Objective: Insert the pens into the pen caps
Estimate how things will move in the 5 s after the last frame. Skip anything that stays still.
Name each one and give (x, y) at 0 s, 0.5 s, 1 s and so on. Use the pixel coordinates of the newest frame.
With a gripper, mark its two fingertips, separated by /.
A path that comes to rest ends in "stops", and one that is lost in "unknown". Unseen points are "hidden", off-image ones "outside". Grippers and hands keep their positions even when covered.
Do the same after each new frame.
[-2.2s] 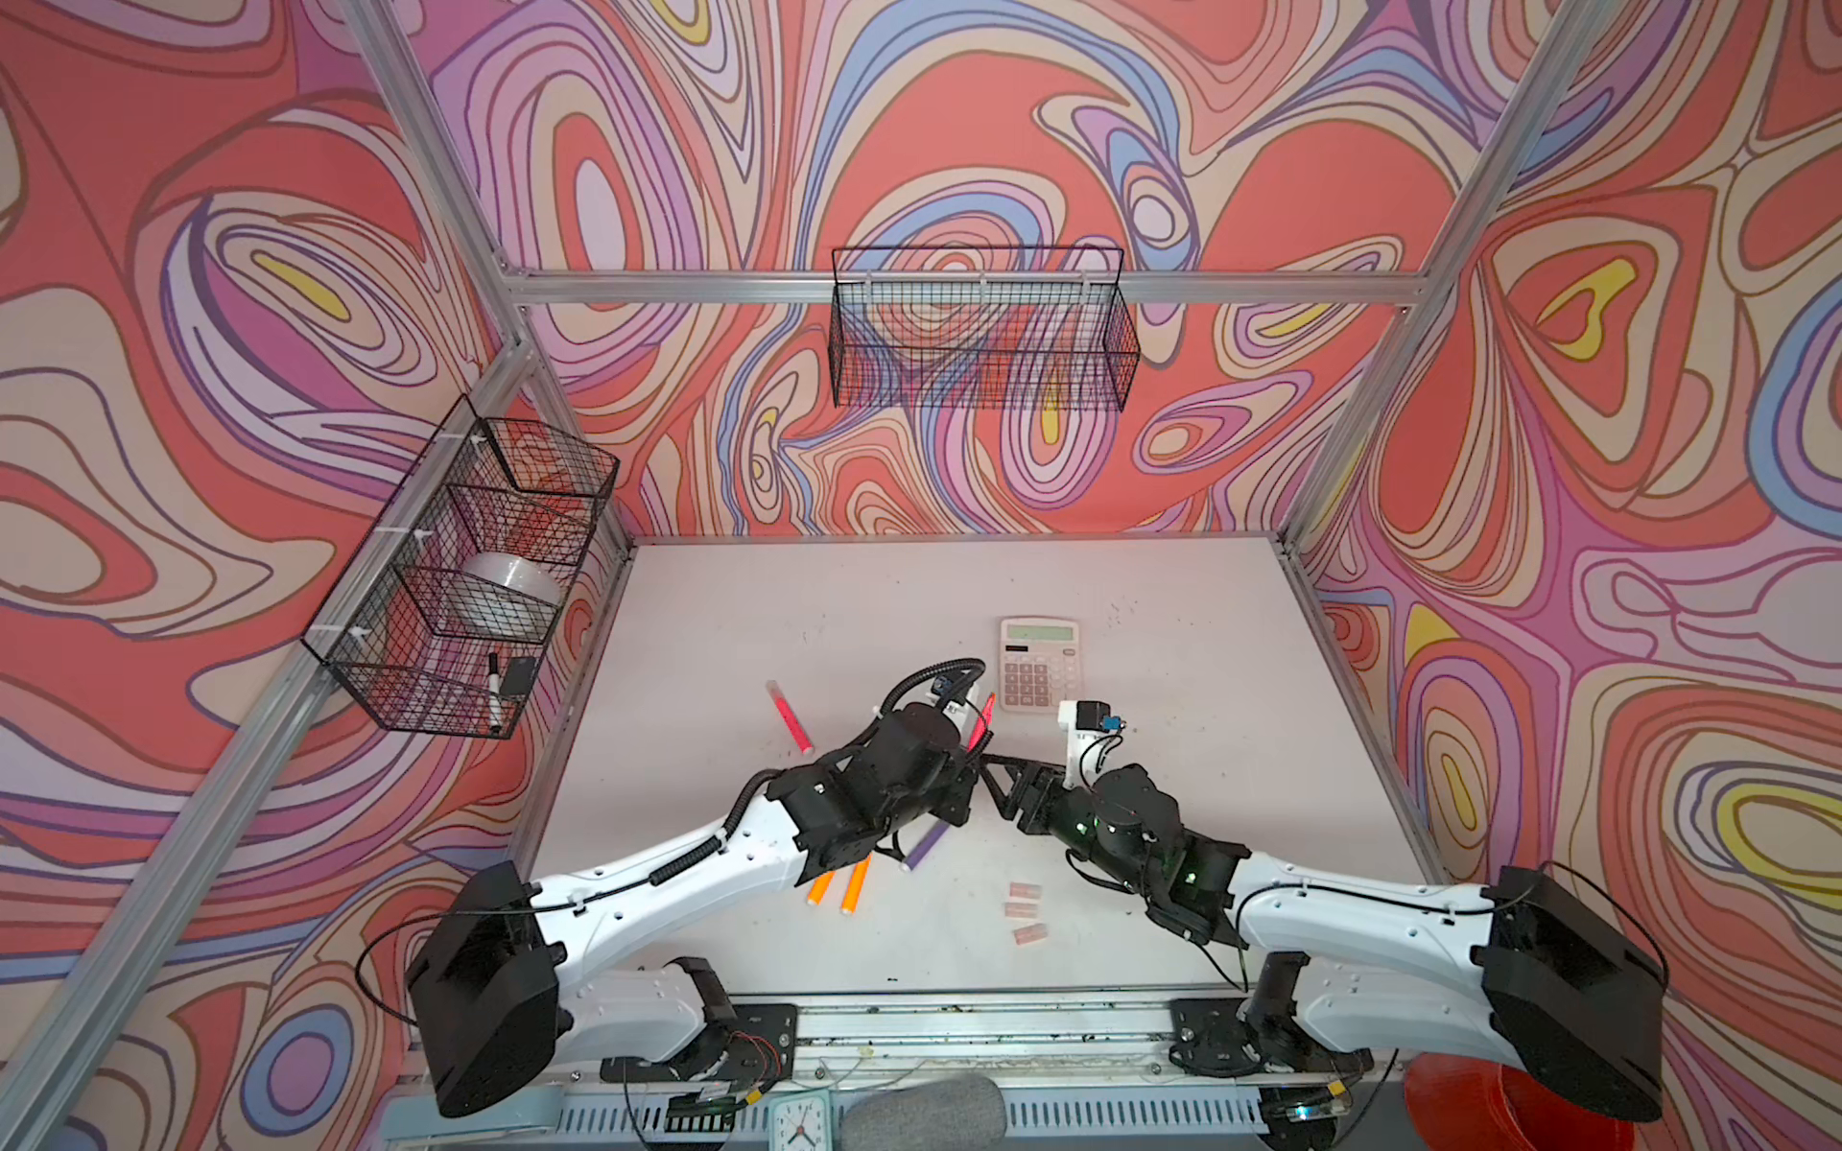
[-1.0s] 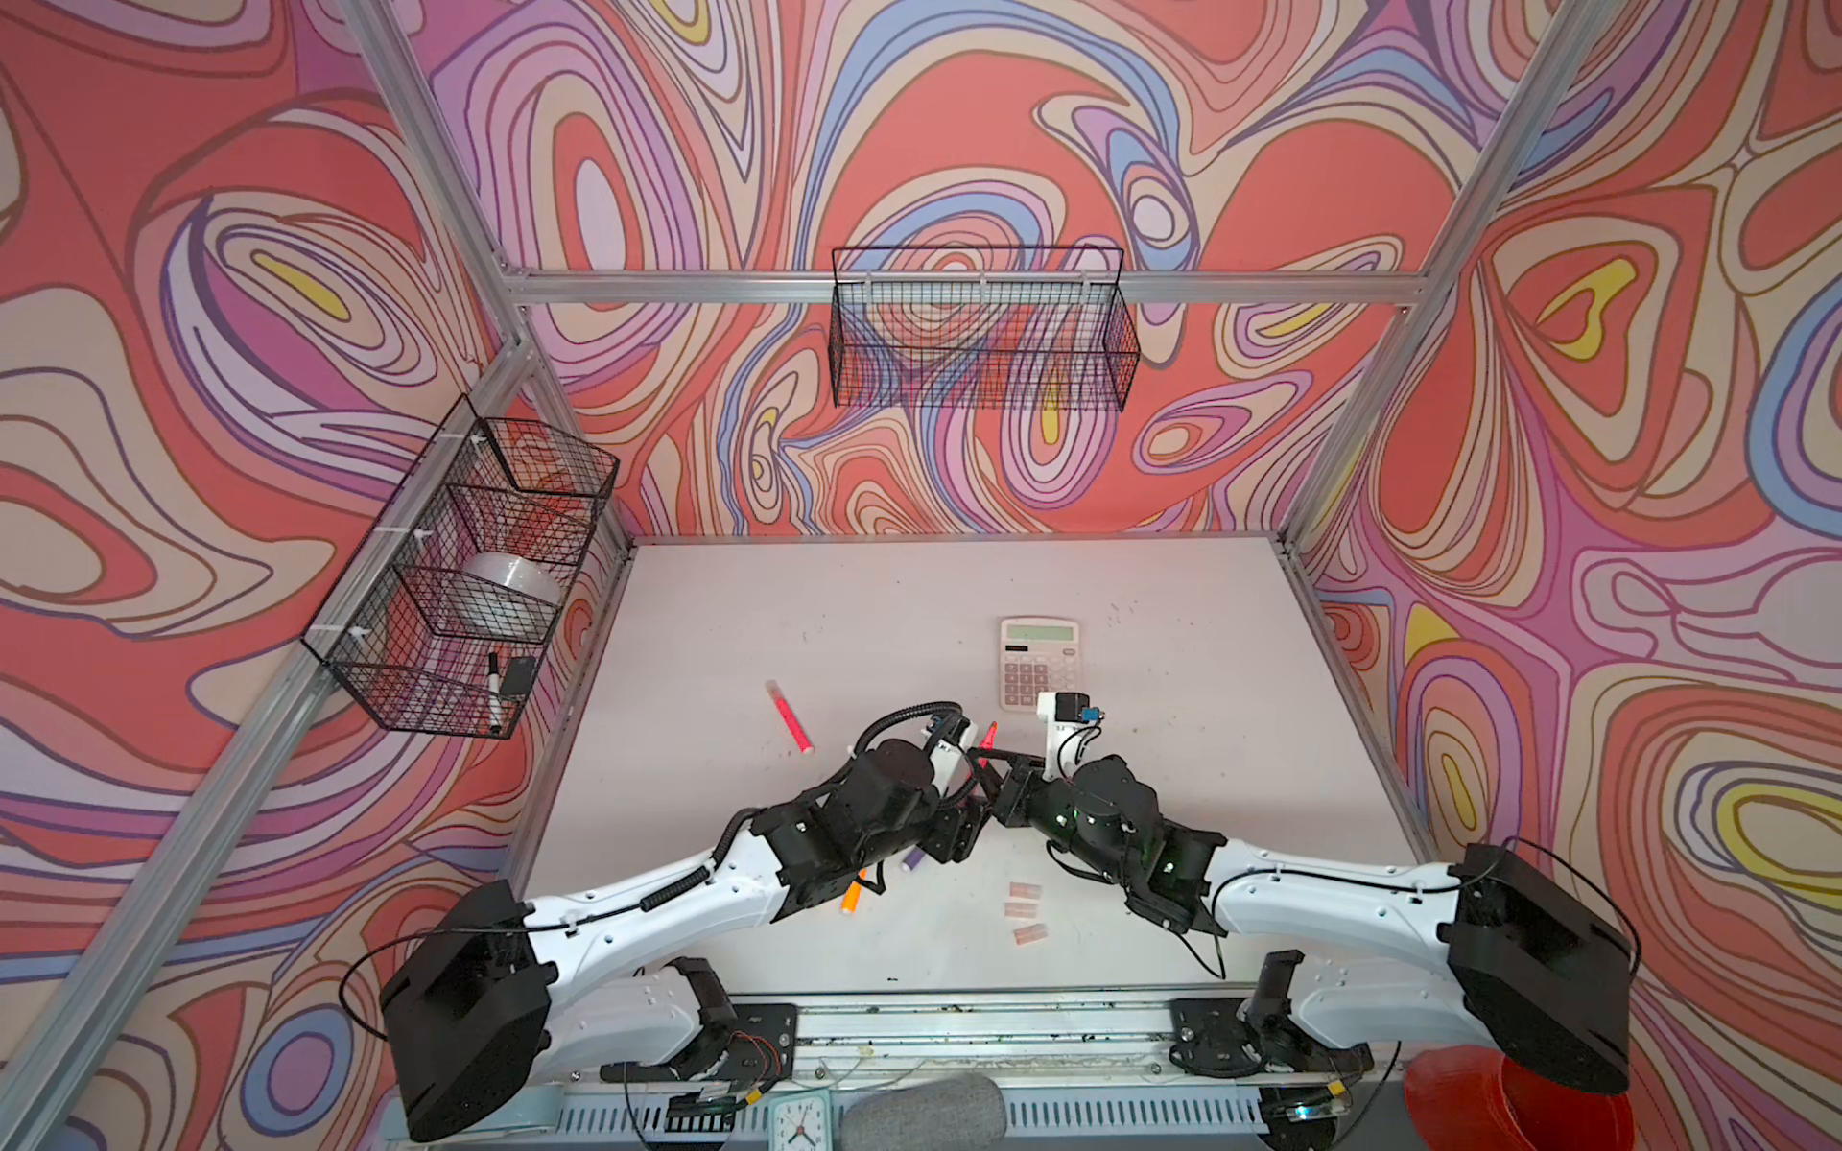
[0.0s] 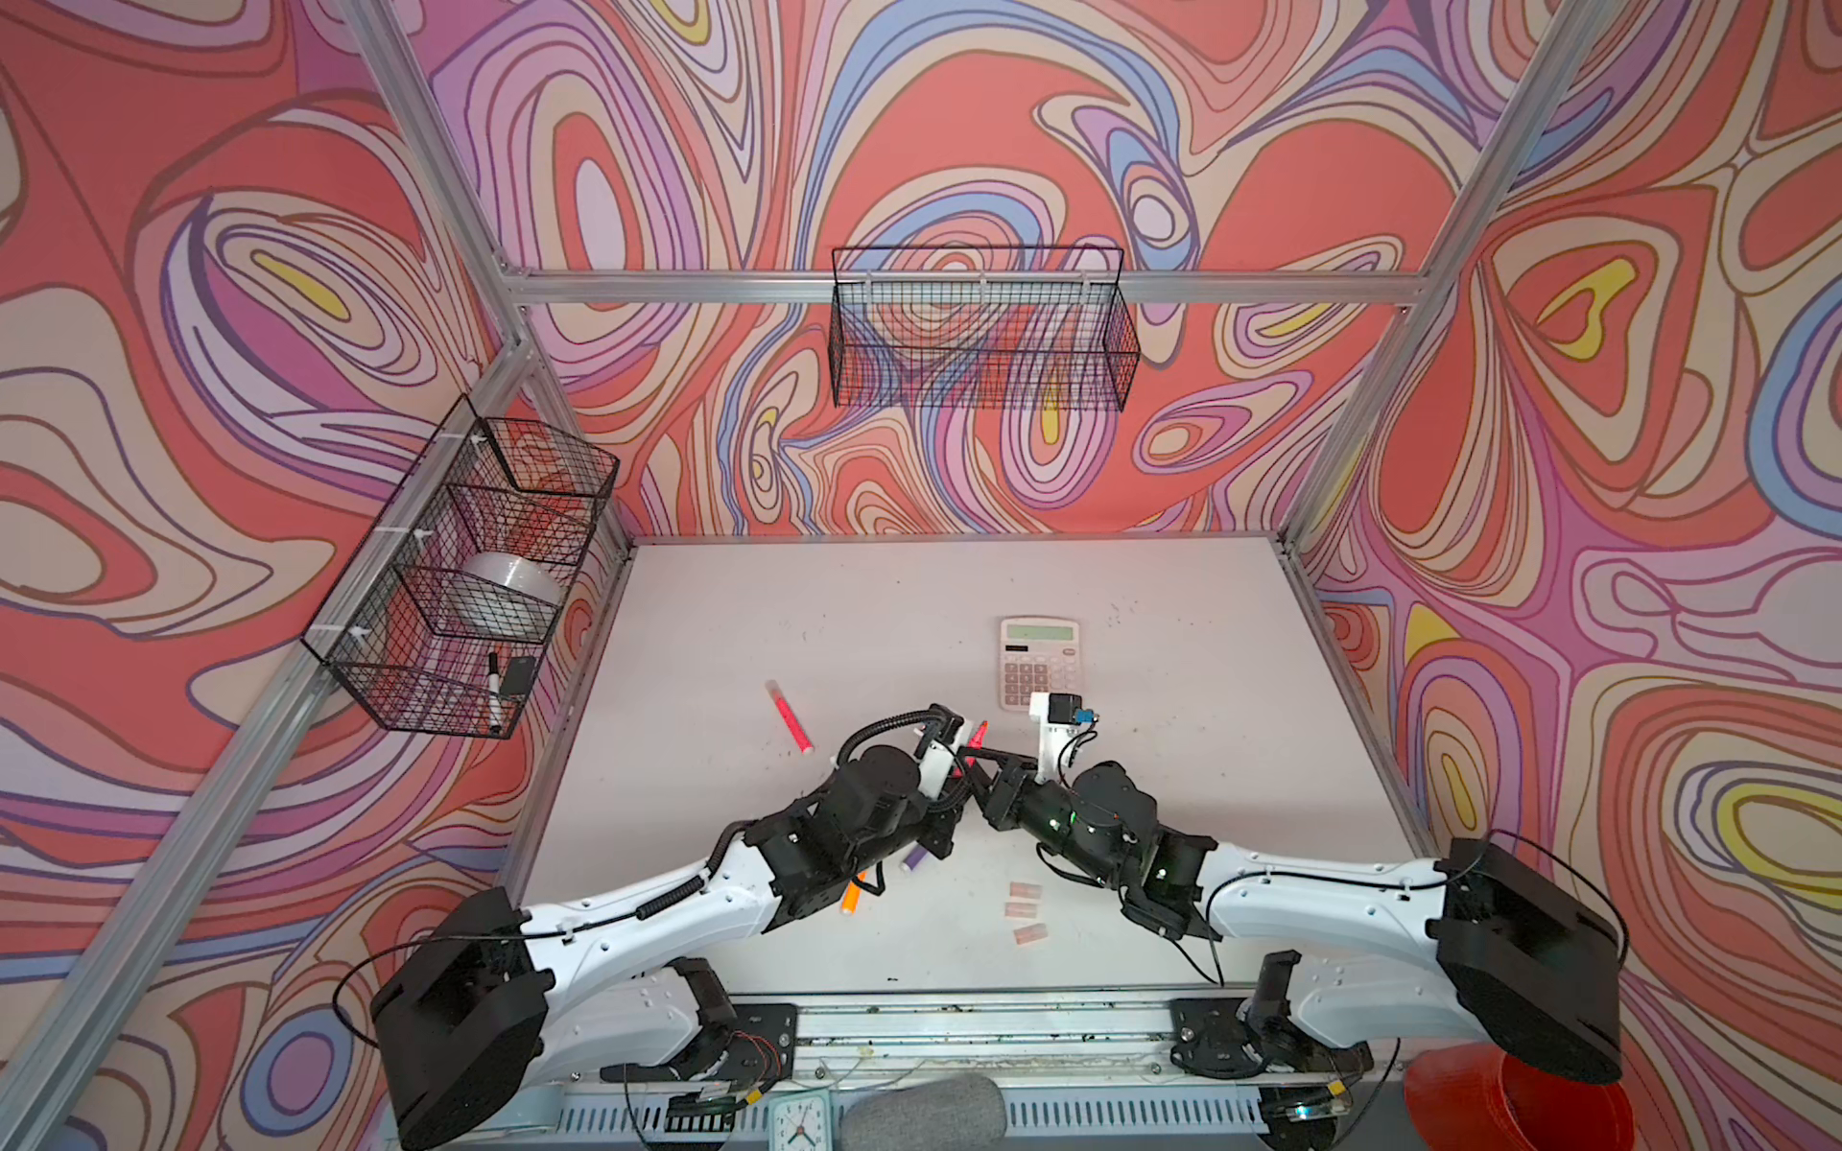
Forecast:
pink highlighter pen: (970, 754) (953, 763) (937, 784) (940, 796) (942, 796) (944, 794) (944, 794) (944, 794) (944, 794) (929, 780) (913, 765)
robot's left gripper: (970, 775)/(978, 781) (936, 760)/(945, 764) (942, 797)/(949, 804) (948, 794)/(955, 802) (951, 797)/(957, 805) (953, 795)/(959, 803) (953, 794)/(959, 802) (953, 794)/(959, 802) (952, 793)/(959, 801) (952, 793)/(958, 801) (942, 781)/(949, 788)
robot's right gripper: (955, 751)/(962, 751) (998, 744)/(1026, 748) (1033, 783)/(1064, 791) (1020, 796)/(1050, 804) (1032, 794)/(1056, 799) stops

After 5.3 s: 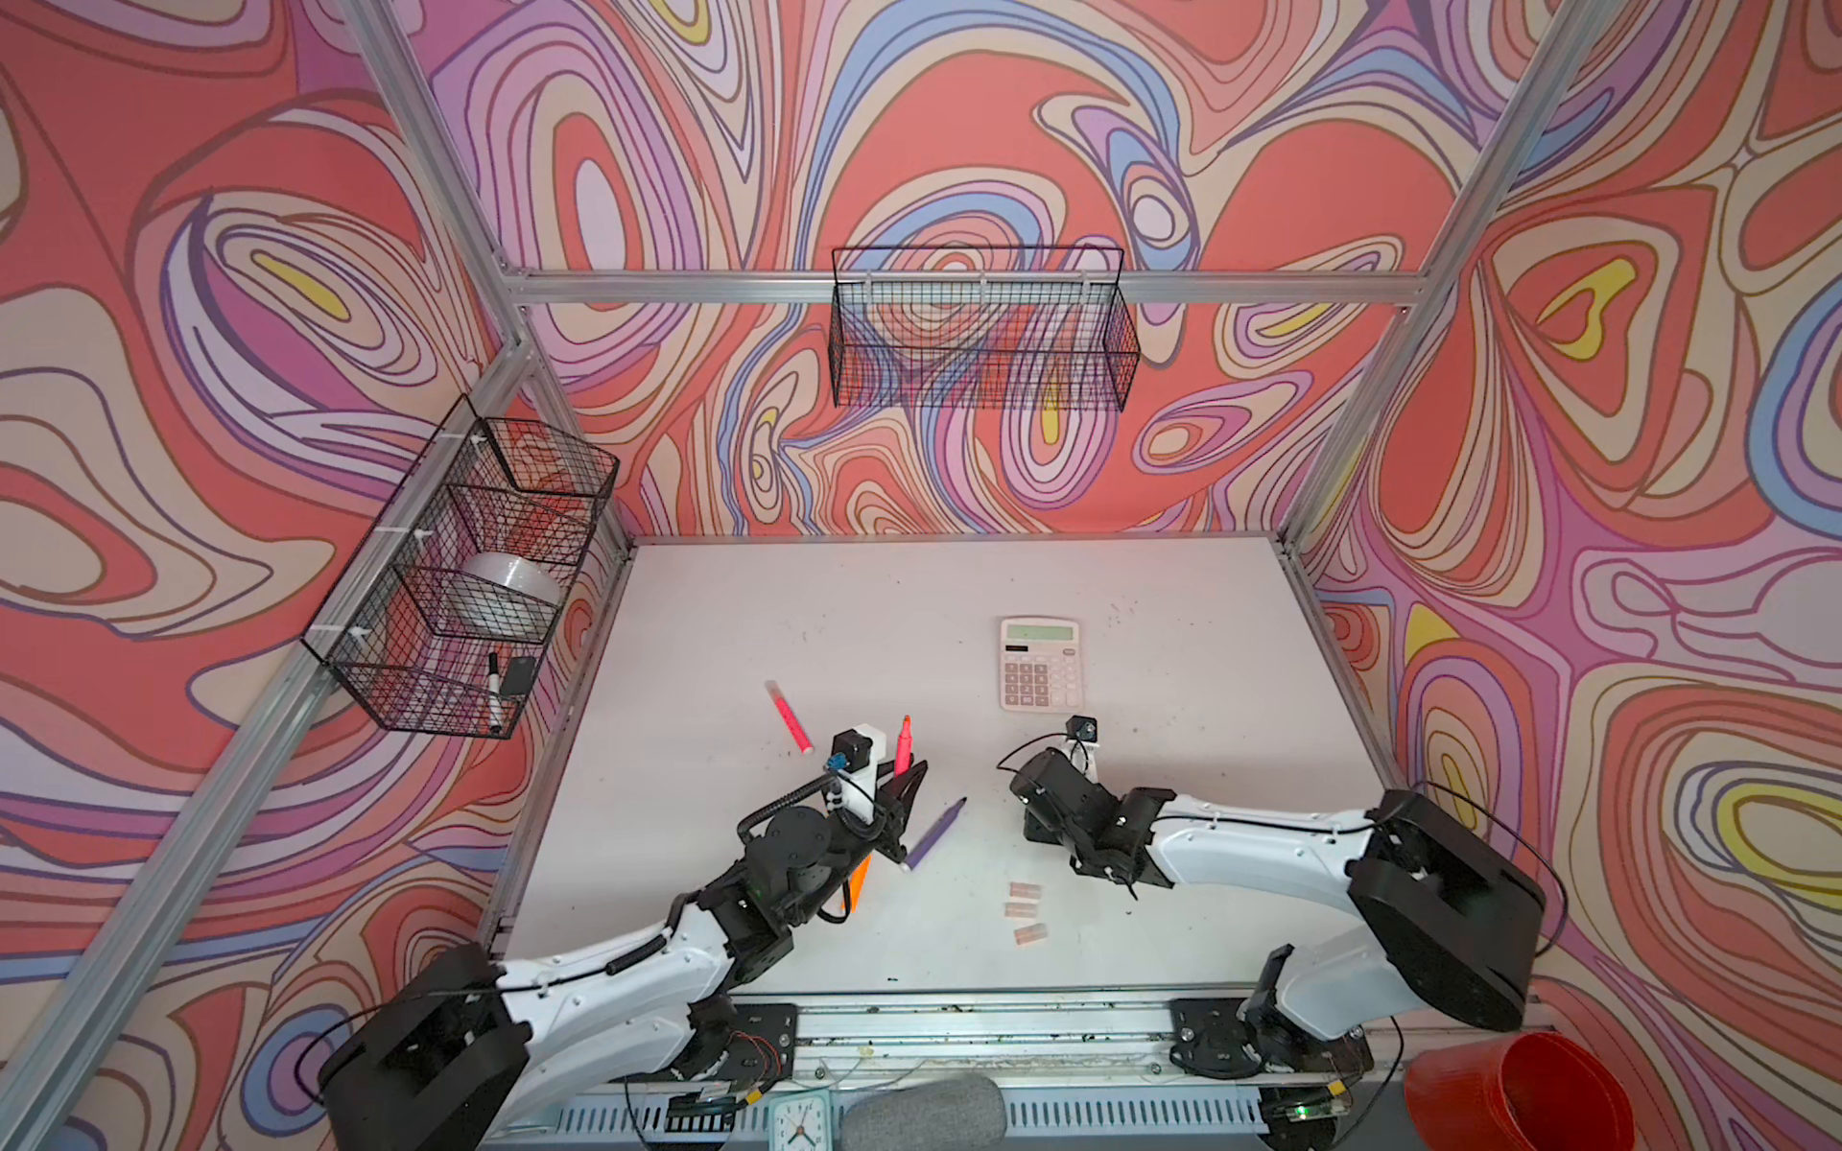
pink highlighter pen: (904, 757) (926, 770) (949, 783) (958, 787) (961, 783) (961, 783) (961, 783) (959, 783) (956, 781) (958, 760) (962, 764)
translucent pink pen cap: hidden hidden (1010, 708) (995, 711) (978, 716) (973, 719) (973, 719) (971, 722) (964, 726) (966, 714) (973, 730)
robot's left gripper: (915, 759)/(924, 764) (938, 784)/(945, 789) (968, 809)/(975, 815) (972, 801)/(979, 807) (976, 798)/(982, 804) (977, 798)/(983, 804) (976, 798)/(982, 803) (976, 796)/(982, 802) (973, 785)/(979, 791) (983, 756)/(990, 761) (983, 771)/(989, 778)
robot's right gripper: (1046, 796)/(1053, 797) (1047, 722)/(1053, 723) (1032, 697)/(1036, 698) (988, 707)/(991, 706) (980, 710)/(983, 710) (975, 711)/(978, 711) (976, 709)/(979, 709) (975, 708)/(978, 708) (967, 714)/(970, 713) (971, 730)/(988, 723) (990, 741)/(1016, 720)

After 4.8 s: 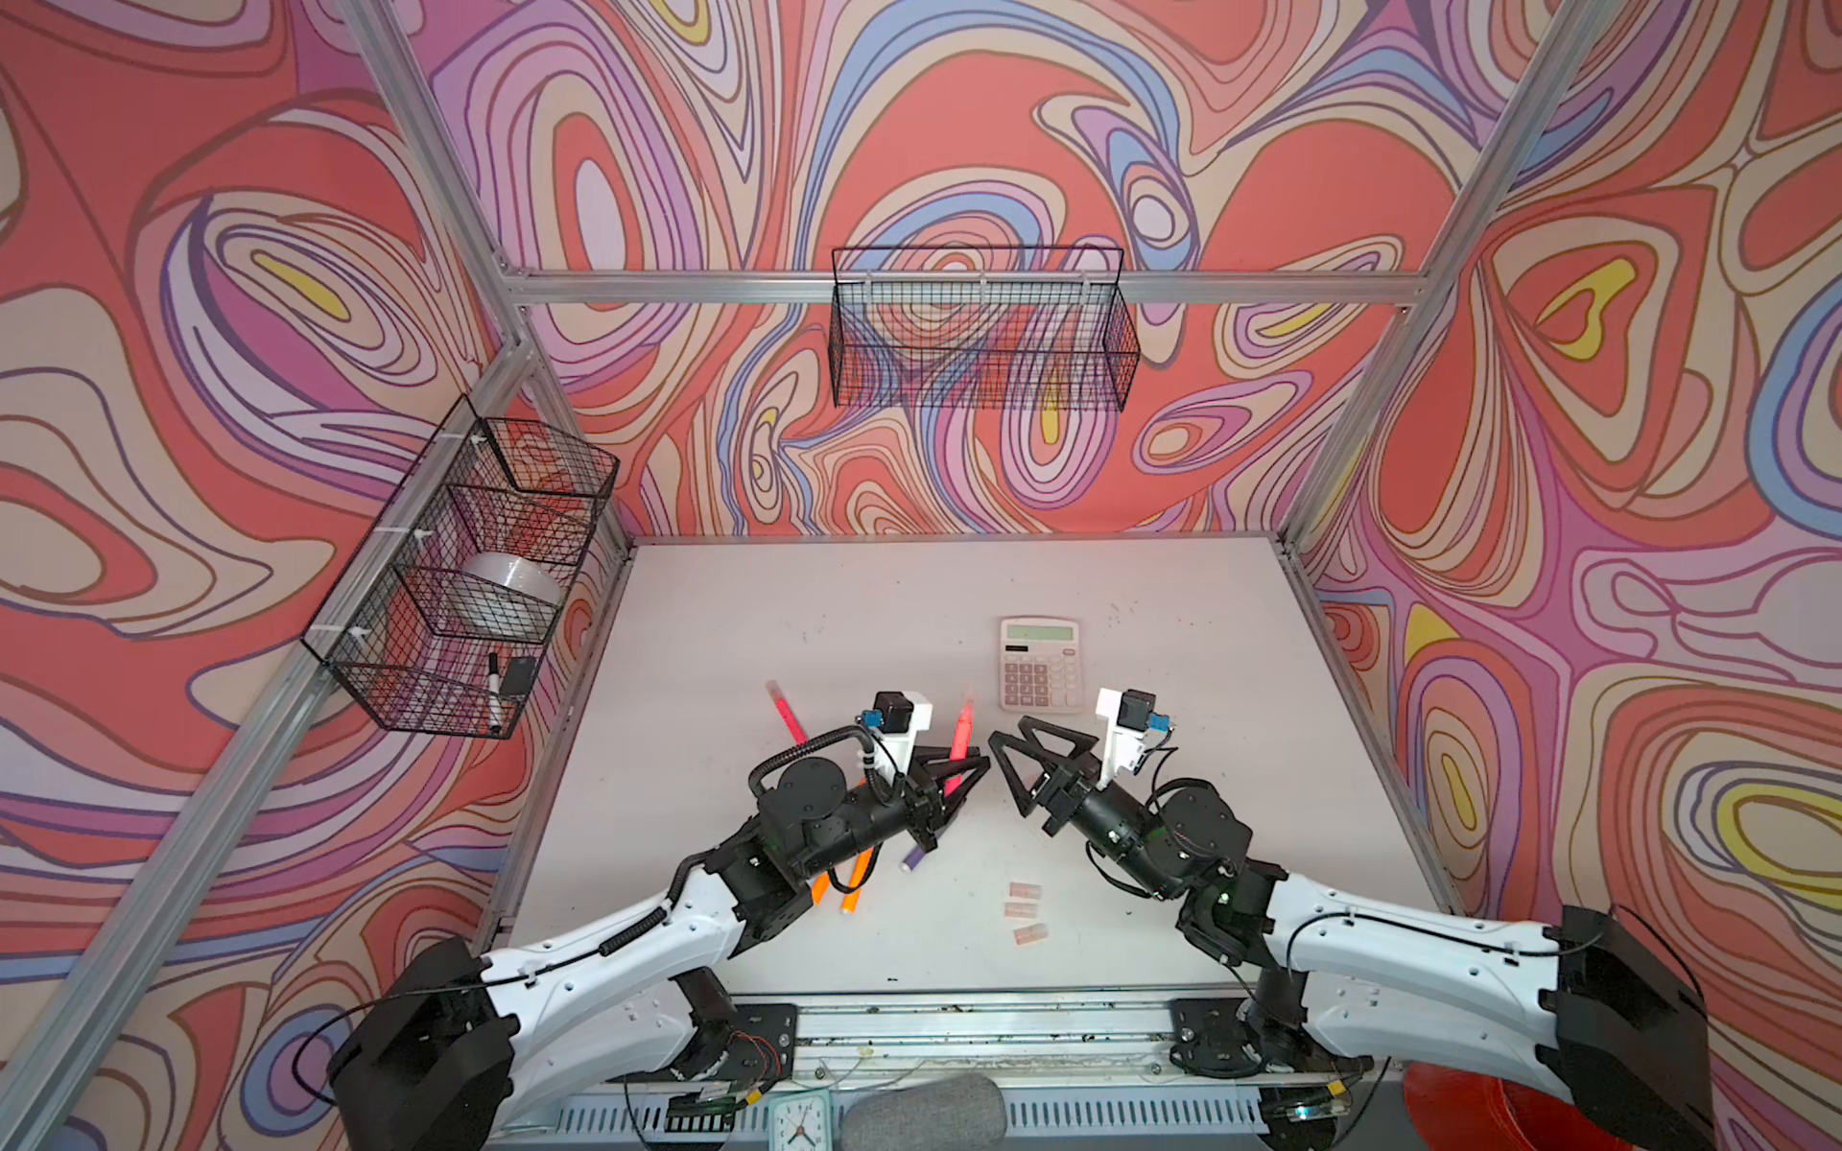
pink highlighter pen: (958, 748) (963, 772) (961, 776) (957, 778) (956, 756) (966, 719) (962, 709) (951, 708) (945, 720) (924, 723) (901, 724)
translucent pink pen cap: (967, 708) (975, 740) (974, 740) (972, 738) (972, 717) (983, 681) (977, 671) (966, 675) (959, 691) (938, 694) (915, 696)
robot's left gripper: (981, 756)/(987, 763) (985, 785)/(990, 793) (982, 786)/(987, 794) (975, 779)/(981, 787) (970, 743)/(977, 750) (978, 704)/(985, 711) (966, 689)/(975, 697) (958, 694)/(966, 702) (953, 716)/(960, 724) (947, 723)/(954, 730) (938, 735)/(944, 743)
robot's right gripper: (993, 736)/(1020, 722) (967, 720)/(991, 707) (968, 718)/(979, 714) (965, 712)/(969, 711) (966, 691)/(970, 690) (978, 659)/(983, 657) (964, 655)/(970, 653) (956, 665)/(960, 663) (955, 688)/(959, 687) (944, 696)/(948, 695) (928, 710)/(931, 708)

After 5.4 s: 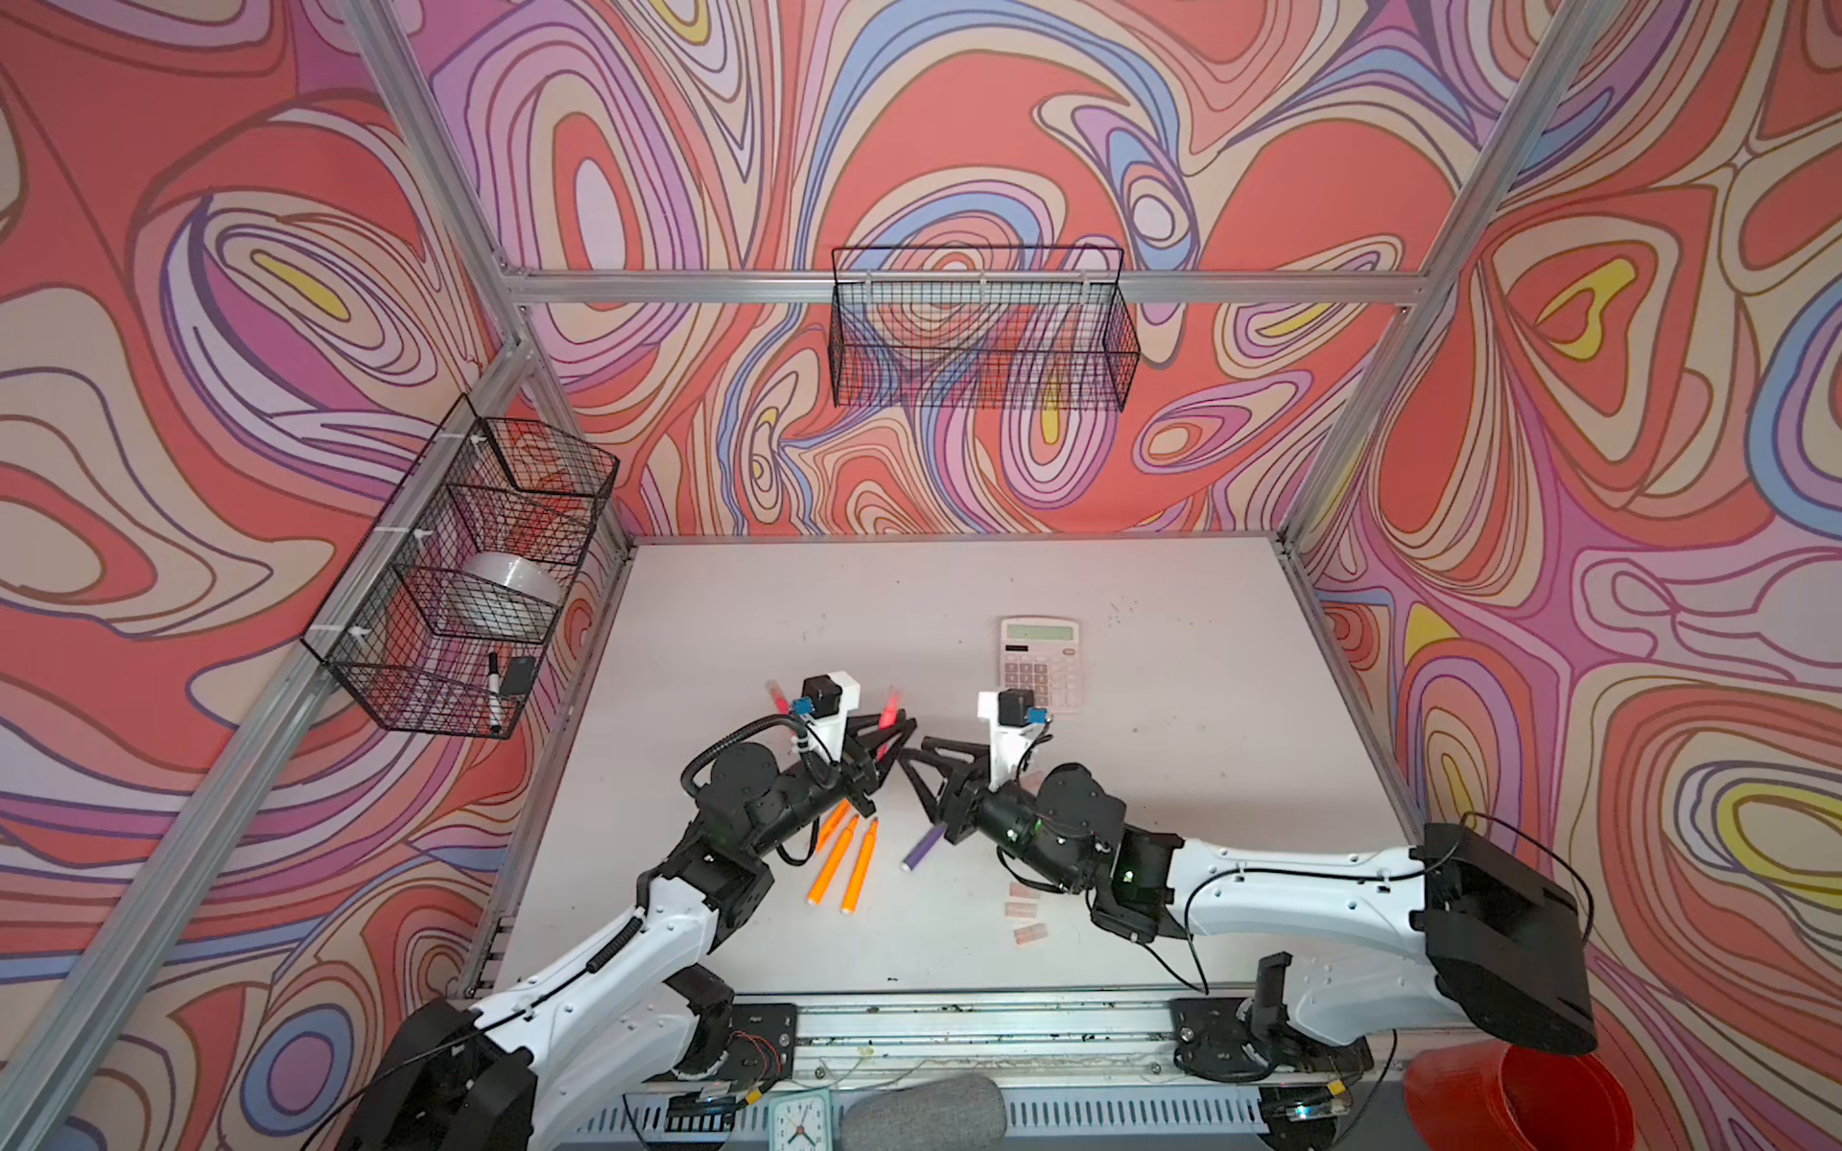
pink highlighter pen: (884, 725) (858, 708) hidden hidden hidden hidden (823, 725) stops
translucent pink pen cap: (898, 696) (861, 676) hidden hidden hidden hidden hidden hidden (815, 693) stops
robot's left gripper: (907, 716)/(914, 722) (869, 704)/(877, 706) (840, 713)/(849, 712) (825, 713)/(834, 712) (818, 716)/(826, 714) (812, 717)/(828, 713) (782, 671)/(836, 653) (781, 708)/(847, 693) (894, 784)/(943, 790) (914, 810)/(958, 813) (917, 820)/(963, 825)
robot's right gripper: (900, 755)/(921, 746) (941, 794)/(982, 777) (941, 801)/(986, 791) (941, 792)/(985, 784) (943, 791)/(986, 784) (946, 793)/(988, 786) (946, 791)/(989, 785) (945, 790)/(987, 784) (985, 765)/(1022, 768) (1005, 775)/(1041, 780) (1010, 777)/(1046, 782)

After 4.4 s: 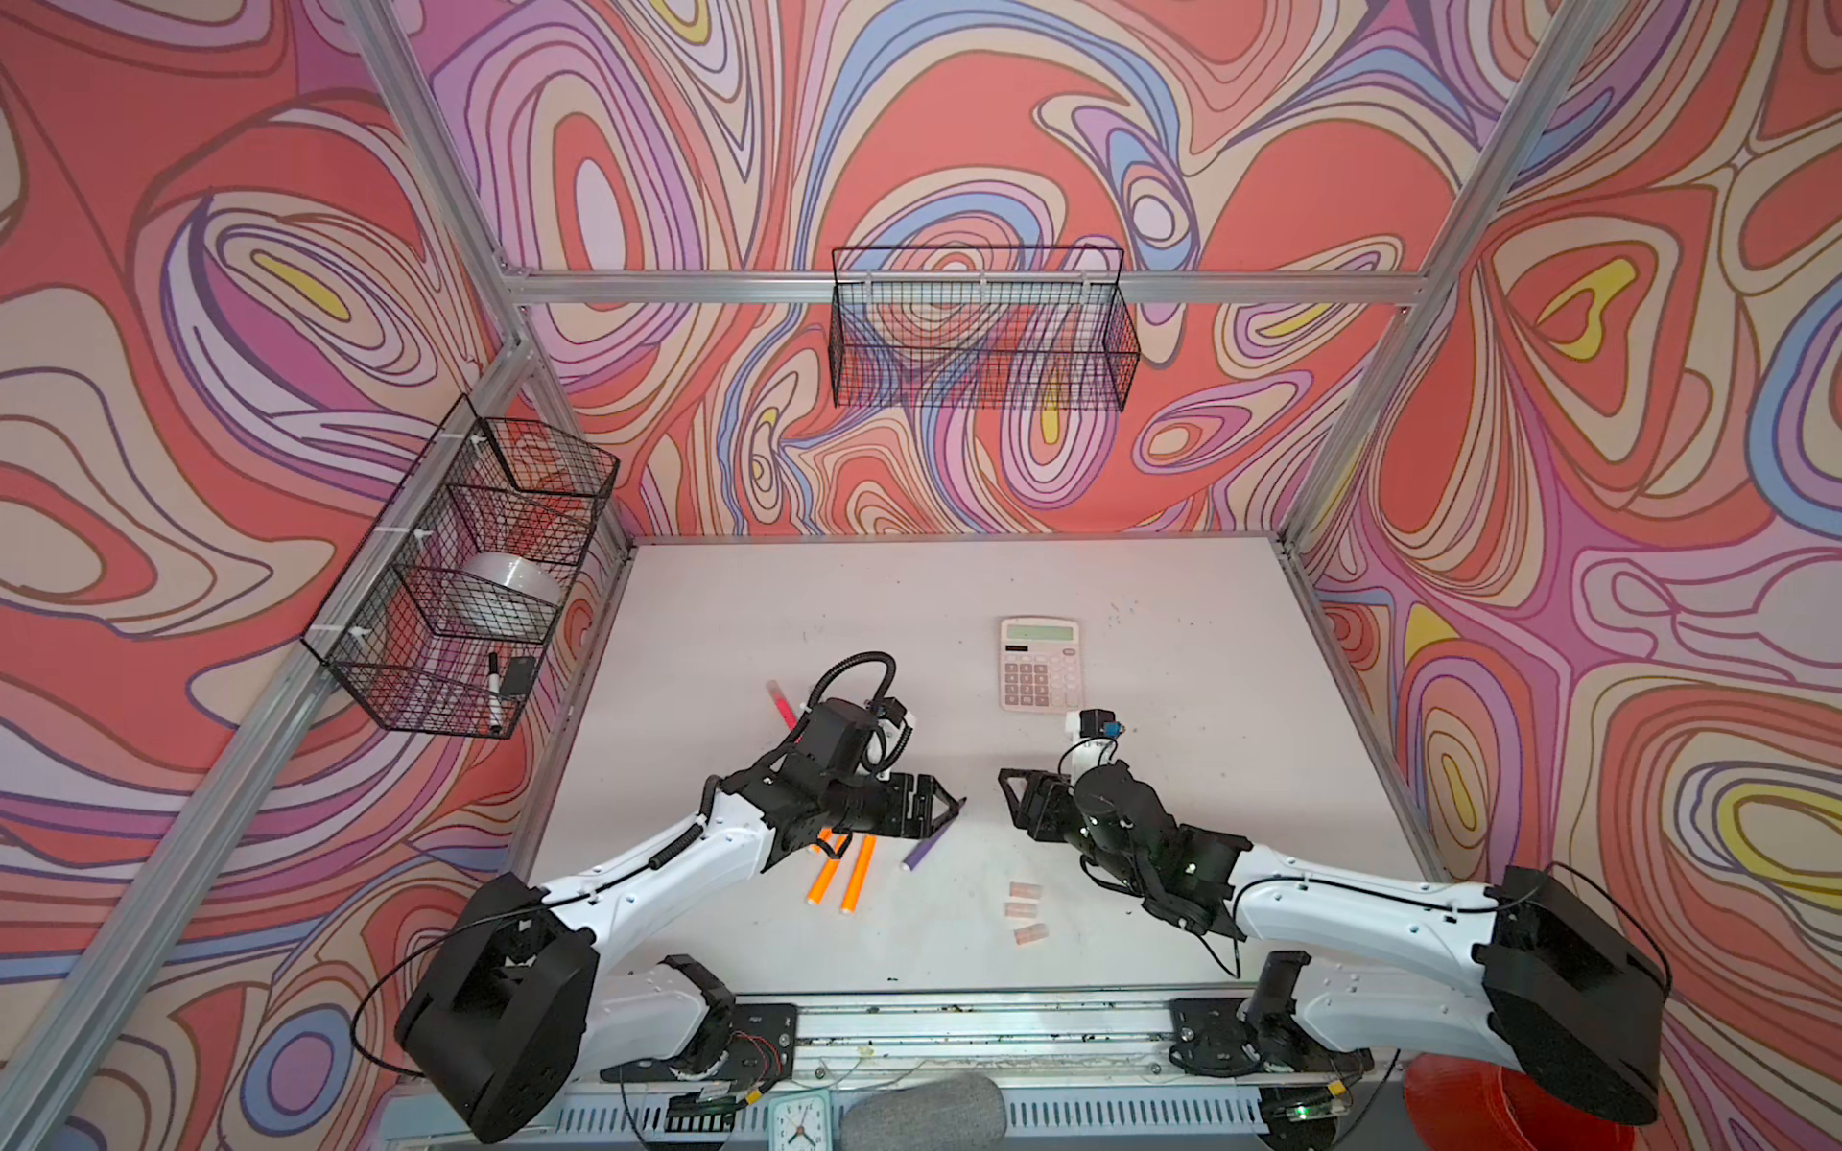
purple highlighter pen: (935, 834) (935, 834) (935, 834) hidden hidden hidden hidden (966, 782) (962, 779) stops
robot's left gripper: (911, 808)/(956, 811) (918, 823)/(963, 828) (930, 825)/(969, 839) (915, 832)/(939, 843) (911, 837)/(935, 847) (923, 840)/(932, 843) (955, 796)/(964, 799) (959, 808)/(967, 812) (951, 807)/(962, 812) (944, 799)/(973, 814) (957, 790)/(964, 793)
robot's right gripper: (1001, 773)/(1038, 777) (1010, 776)/(1046, 781) (1010, 781)/(1046, 786) (1011, 781)/(1048, 785) (1013, 781)/(1049, 786) (1001, 786)/(1035, 790) (972, 769)/(998, 774) (966, 767)/(981, 771) (961, 763)/(964, 764) (953, 762)/(957, 763) (946, 758)/(950, 759)

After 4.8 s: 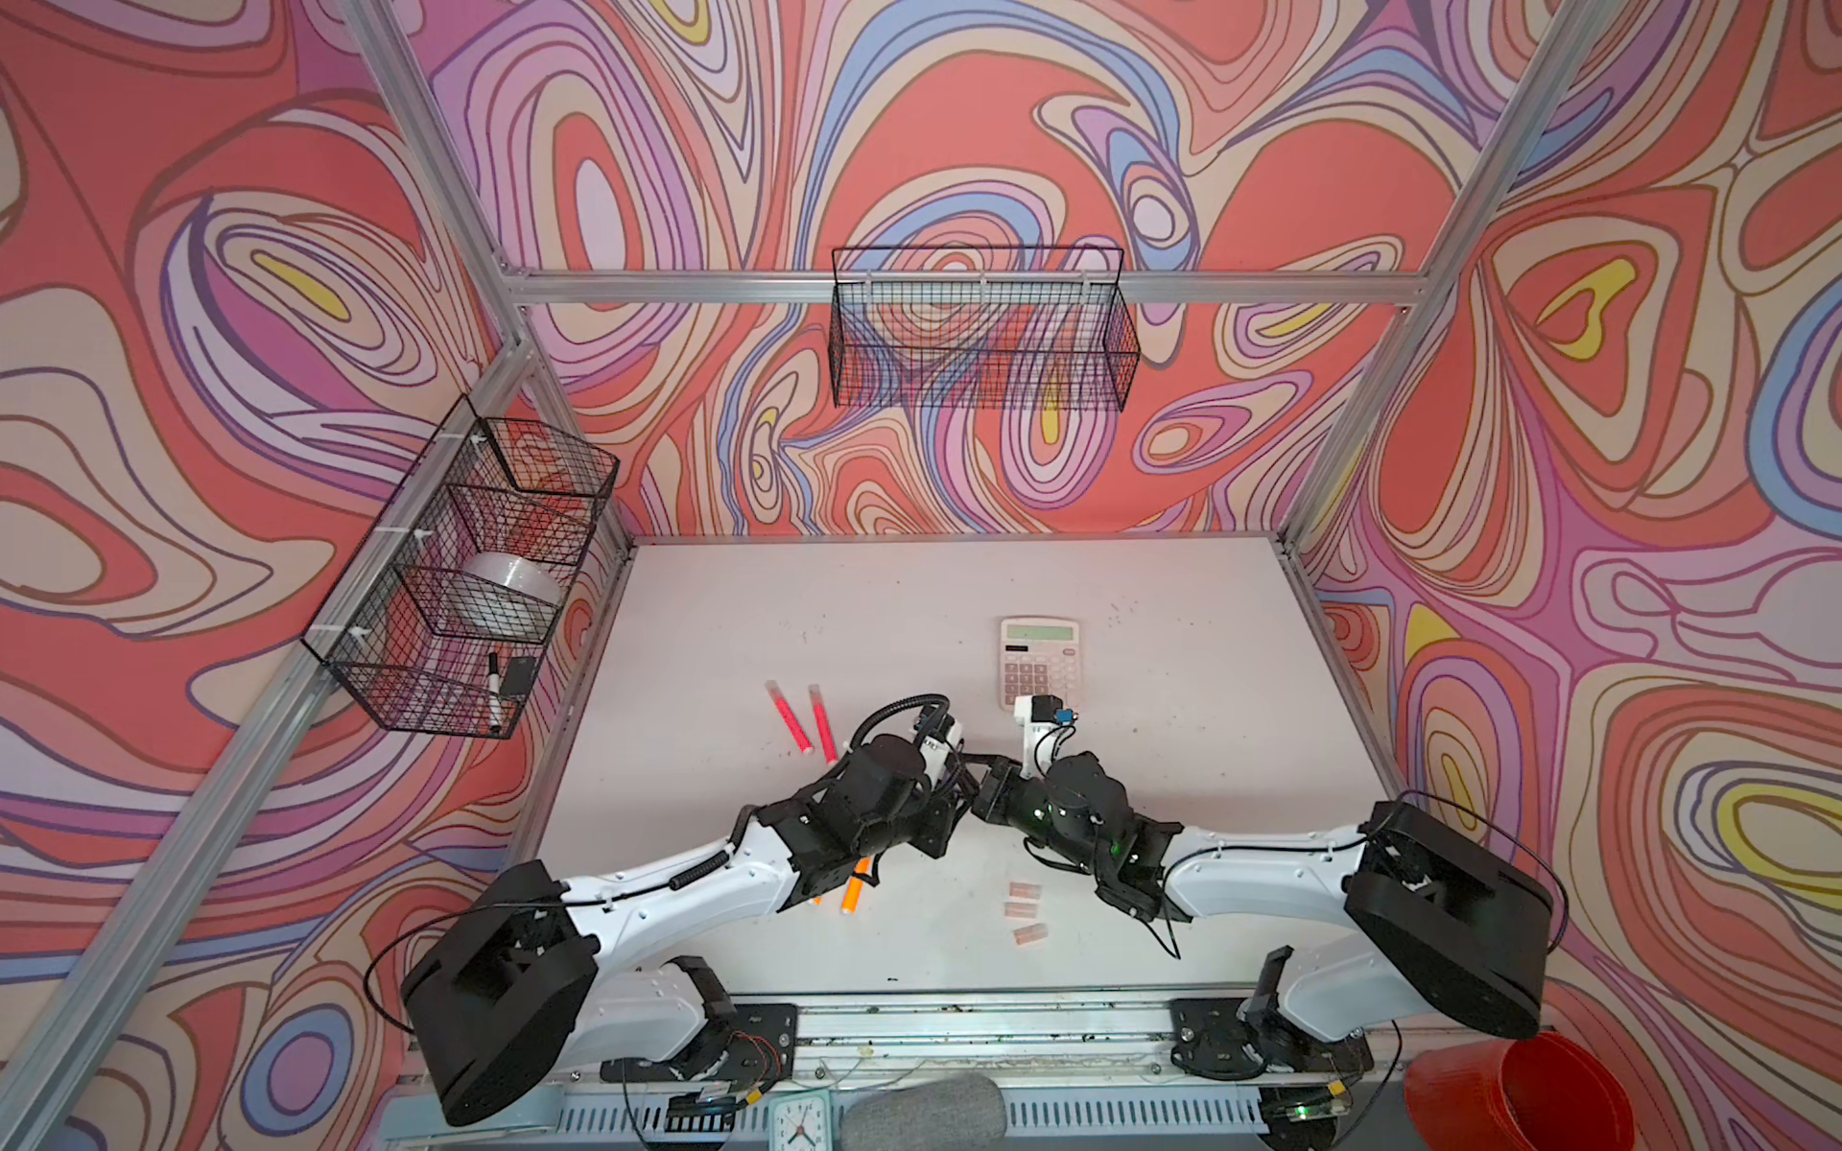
purple highlighter pen: (953, 774) (945, 772) (936, 775) (924, 784) (912, 792) (908, 796) (905, 806) (918, 808) (941, 803) stops
robot's left gripper: (953, 790)/(971, 800) (956, 787)/(964, 791) (932, 799)/(940, 804) (924, 794)/(931, 799) (923, 794)/(931, 799) (922, 797)/(930, 802) (917, 804)/(925, 809) (942, 821)/(949, 826) (956, 808)/(963, 814) (965, 810)/(972, 816) (972, 808)/(978, 814)
robot's right gripper: (948, 758)/(951, 759) (945, 757)/(949, 758) (963, 744)/(990, 751) (1017, 764)/(1048, 775) (1006, 767)/(1036, 776) (1006, 759)/(1036, 764) (1013, 758)/(1028, 760) (1018, 766)/(1030, 768) (1025, 772)/(1032, 773) (1035, 761)/(1041, 763) (988, 745)/(993, 745)

